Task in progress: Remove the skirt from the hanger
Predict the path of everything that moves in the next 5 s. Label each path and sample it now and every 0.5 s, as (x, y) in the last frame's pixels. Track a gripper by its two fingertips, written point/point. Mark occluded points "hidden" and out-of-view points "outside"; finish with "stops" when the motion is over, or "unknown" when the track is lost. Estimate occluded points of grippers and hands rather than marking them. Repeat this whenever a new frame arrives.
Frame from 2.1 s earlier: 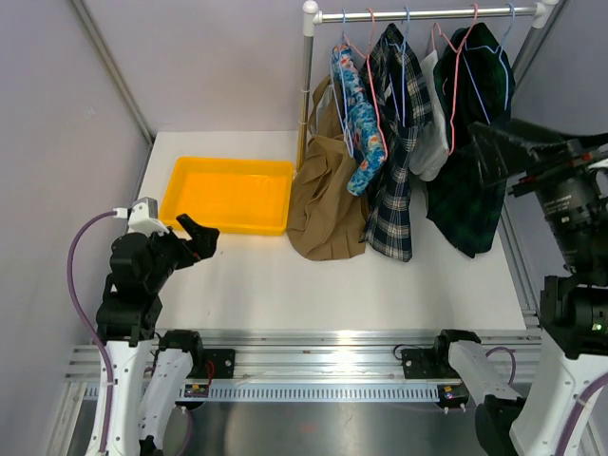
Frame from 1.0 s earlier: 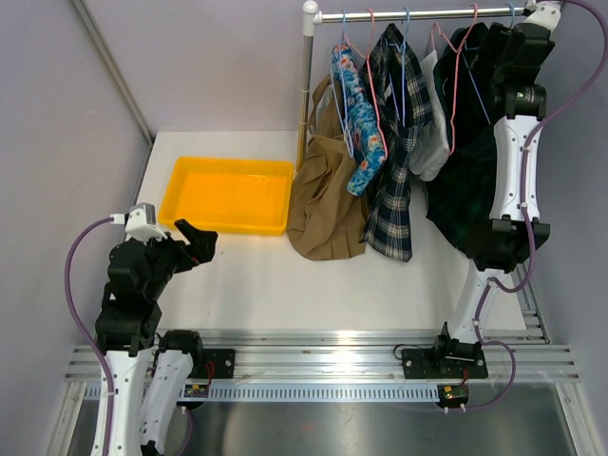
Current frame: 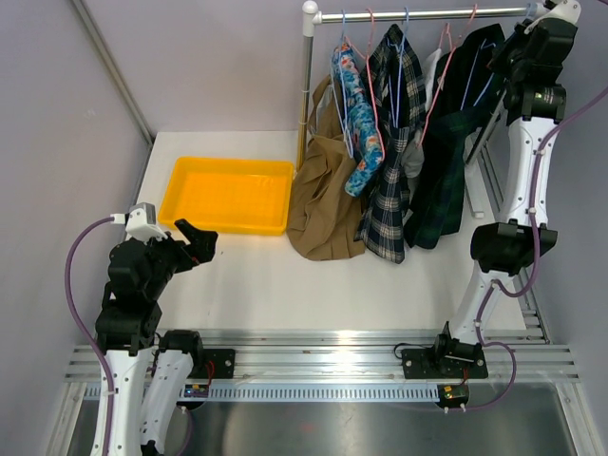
dark green plaid skirt: (455, 131) (451, 147) (445, 175) (446, 181) (442, 189) (416, 215) (403, 238) (369, 236) (275, 224) (199, 178) (217, 173)
white skirt: (421, 118) (420, 126) (423, 128) (422, 128) hidden (434, 105) (442, 108) (436, 118) (434, 118) (429, 120) (427, 125)
blue wire hanger: (492, 68) (490, 85) (487, 110) (489, 121) (497, 132) (493, 149) (494, 163) (508, 188) (495, 166) (484, 152) (485, 144)
robot's left gripper: (185, 241)/(215, 232) (185, 240)/(215, 232) (242, 177)/(273, 183) (407, 237)/(434, 265) (455, 240)/(455, 240) (389, 336)/(389, 336) (383, 254)/(383, 254) (322, 278)/(322, 278) (258, 240)/(258, 240) (196, 94)/(196, 94) (204, 122)/(205, 122)
robot's right gripper: (496, 49)/(496, 49) (517, 29)/(517, 29) (497, 95)/(497, 95) (502, 104)/(502, 104) (514, 103)/(514, 103) (504, 110)/(504, 110) (503, 127)/(503, 127) (562, 136)/(562, 136) (505, 119)/(505, 119) (500, 123)/(500, 123) (498, 122)/(498, 122)

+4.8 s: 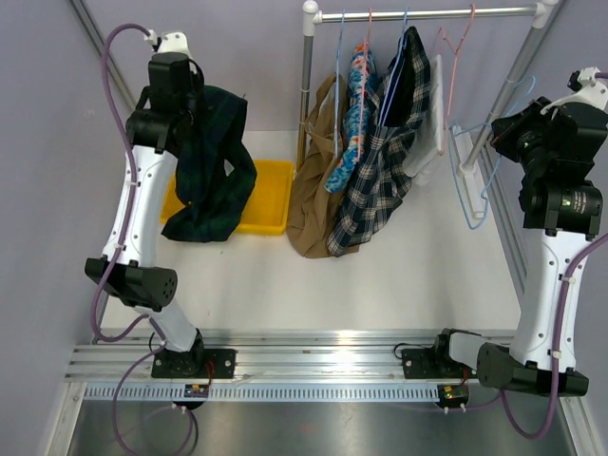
dark green plaid skirt: (207, 165) (240, 190) (247, 196) stops
white skirt: (426, 127) (431, 121) (427, 126) (431, 121) (427, 124) (430, 124) (427, 123) (426, 129) (427, 124) (440, 141) (426, 168)
blue wire hanger: (482, 152) (492, 125) (501, 86) (490, 72) (492, 69) (501, 68) (503, 68) (497, 68) (501, 68) (495, 68) (494, 68)
pink wire hanger: (448, 72) (452, 72) (450, 72) (452, 72) (450, 72) (451, 72) (449, 72) (447, 74) (450, 72) (459, 86) (450, 115)
robot's left gripper: (195, 99)/(195, 99) (199, 183)/(231, 177) (180, 232)/(215, 223) (184, 245)/(220, 239) (187, 246)/(223, 240) (189, 245)/(225, 241) (191, 245)/(227, 242) (191, 245)/(228, 242) (190, 243)/(227, 240) (311, 167)/(347, 186) (392, 200)/(420, 228)
robot's right gripper: (498, 123)/(498, 123) (502, 104)/(502, 104) (518, 45)/(518, 45) (493, 46)/(493, 46) (480, 68)/(513, 84) (491, 30)/(528, 43) (446, 59)/(473, 72) (435, 86)/(438, 87) (440, 80)/(440, 80) (449, 95)/(449, 95) (433, 135)/(433, 135)

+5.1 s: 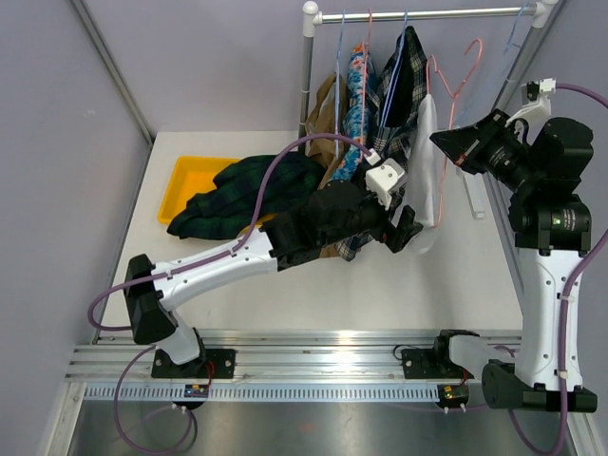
white skirt: (422, 177) (420, 177) (404, 208) (355, 312) (290, 244) (209, 156) (244, 177) stops
navy and white plaid skirt: (384, 150) (384, 150) (384, 150) (384, 150) (384, 150) (384, 150) (385, 150) (385, 150) (385, 150) (386, 150) (397, 165)
blue wire hanger: (494, 68) (492, 68) (496, 68) (490, 72) (492, 73) (493, 74) (500, 75) (498, 77) (489, 74) (494, 74) (508, 86)
pink wire hanger: (447, 123) (443, 125) (439, 114) (454, 81) (458, 76) (461, 79) (462, 74) (461, 76) (456, 76) (458, 76) (471, 89)
blue wire hanger: (393, 71) (393, 71) (393, 71) (393, 71) (393, 72) (394, 73) (395, 71) (395, 71) (396, 71) (399, 71) (415, 77)
robot's left gripper: (394, 198)/(421, 226) (417, 213)/(418, 213) (372, 291)/(372, 291) (328, 339)/(328, 339) (260, 211)/(261, 211) (204, 76)/(204, 76) (209, 173)/(242, 171) (188, 209)/(225, 204) (190, 242)/(226, 238) (192, 242)/(229, 239) (280, 161)/(318, 178)
robot's right gripper: (434, 136)/(434, 136) (430, 139)/(430, 139) (433, 124)/(433, 124) (446, 94)/(446, 94) (449, 72)/(449, 72) (443, 92)/(455, 101) (449, 115)/(477, 133) (428, 49)/(461, 60) (384, 80)/(411, 89) (389, 84)/(389, 84) (409, 90)/(409, 90)

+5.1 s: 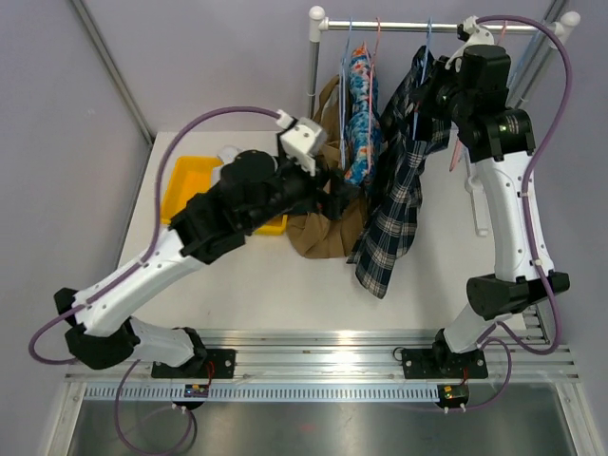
navy and white plaid skirt: (401, 171) (411, 184) (414, 196) (402, 219) (391, 227) (397, 221) (390, 236) (317, 277) (235, 217) (225, 185) (234, 198)
blue floral skirt: (362, 122) (371, 130) (367, 134) (365, 134) (365, 130) (370, 126) (374, 129) (373, 138) stops
blue wire hanger: (513, 91) (536, 106) (545, 111) (545, 113) (534, 111) (532, 112) (532, 112) hidden (527, 112) stops
pink wire hanger: (477, 95) (491, 107) (490, 108) hidden (474, 106) (481, 111) (486, 110) (486, 110) (493, 110) stops
blue wire hanger: (421, 80) (423, 86) (428, 92) (436, 97) (446, 103) (462, 106) (474, 103) (481, 106) (484, 108) stops
white and metal clothes rack: (438, 104) (447, 116) stops
robot's left gripper: (324, 163)/(358, 187) (412, 213)/(436, 239) (414, 224)/(415, 224) (398, 268)/(399, 268) (322, 283)/(322, 284) (389, 200)/(389, 200) (347, 263)/(347, 263) (272, 222)/(272, 222) (204, 87)/(205, 87) (205, 105)/(208, 105) (194, 163)/(228, 157)
robot's right gripper: (413, 95)/(413, 95) (415, 100)/(415, 100) (420, 103)/(420, 103) (434, 79)/(434, 79) (456, 92)/(456, 92) (473, 101)/(473, 101) (478, 97)/(478, 97) (479, 105)/(487, 109) (466, 115)/(506, 132) (466, 110)/(505, 125) (413, 89)/(439, 94)

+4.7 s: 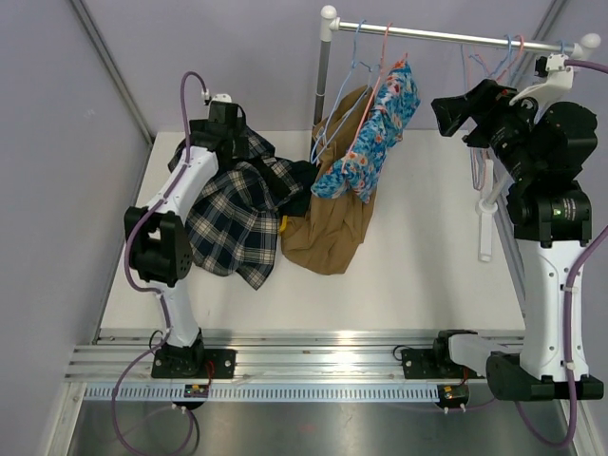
blue floral skirt: (371, 137) (371, 137) (371, 137) (378, 135) (405, 142) (417, 148) (420, 156) (393, 212) (348, 256) (251, 226) (218, 181)
blue wire hanger: (528, 112) (533, 115) (541, 118) (545, 118) (538, 116) (536, 116) (534, 114) (533, 113) (532, 112) (534, 113) (543, 115)
pink wire hanger: (372, 97) (372, 97) (372, 97) (380, 99) (416, 99) (427, 115) (432, 123) (438, 120) (442, 114) (448, 104) (449, 98)
robot's left gripper: (203, 152)/(235, 149) (170, 178)/(209, 169) (170, 242)/(207, 234) (174, 246)/(211, 239) (265, 172)/(298, 190) (368, 197)/(389, 229) (398, 212)/(398, 212) (340, 296)/(340, 296) (302, 281)/(302, 281) (219, 140)/(219, 140) (211, 82)/(215, 81)
robot's right gripper: (437, 101)/(471, 107) (371, 95)/(394, 102) (351, 96)/(372, 102) (366, 103)/(366, 103) (401, 106)/(401, 106) (410, 119)/(410, 119) (415, 128)/(415, 128) (422, 127)/(422, 127) (430, 117)/(430, 117) (431, 105)/(431, 105) (437, 98)/(437, 98)

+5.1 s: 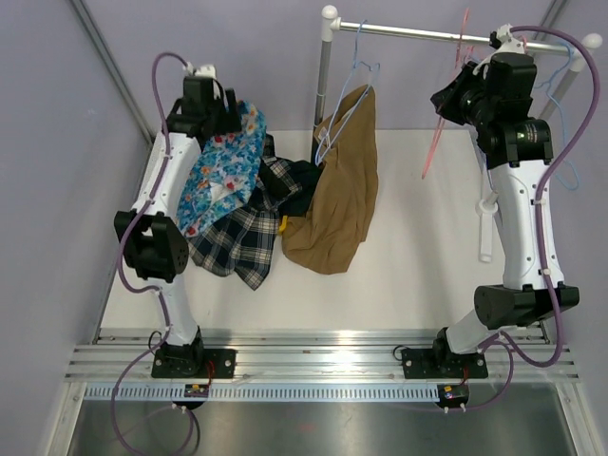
brown skirt: (336, 188) (336, 188) (336, 188) (336, 188) (338, 189) (349, 183) (372, 176) (378, 189) (358, 201) (355, 201) (382, 186)
blue wire hanger: (545, 116) (547, 118) (535, 114) (531, 114) (531, 114) (534, 114) stops
pink wire hanger: (448, 97) (447, 97) (426, 103) (434, 106) (438, 105) (441, 105) (442, 105) (436, 106) (433, 105) (432, 105) (439, 105)
blue wire hanger: (346, 98) (346, 98) (346, 98) (346, 98) (349, 98) (367, 96) (395, 94) (396, 102) (374, 110) (375, 109) (422, 95)
robot's left gripper: (211, 127)/(237, 123) (186, 165)/(222, 157) (175, 232)/(212, 226) (174, 247)/(210, 239) (174, 246)/(210, 238) (190, 230)/(225, 226) (349, 177)/(377, 200) (412, 203)/(413, 203) (399, 212)/(401, 213) (377, 230)/(384, 236) (372, 238)/(403, 271)
robot's right gripper: (436, 99)/(436, 99) (434, 98)/(434, 98) (426, 96)/(457, 112) (343, 77)/(376, 84) (330, 108)/(331, 108) (350, 101)/(350, 101) (374, 100)/(374, 100) (385, 111)/(385, 111) (381, 119)/(381, 119) (385, 109)/(385, 109) (410, 101)/(410, 101)

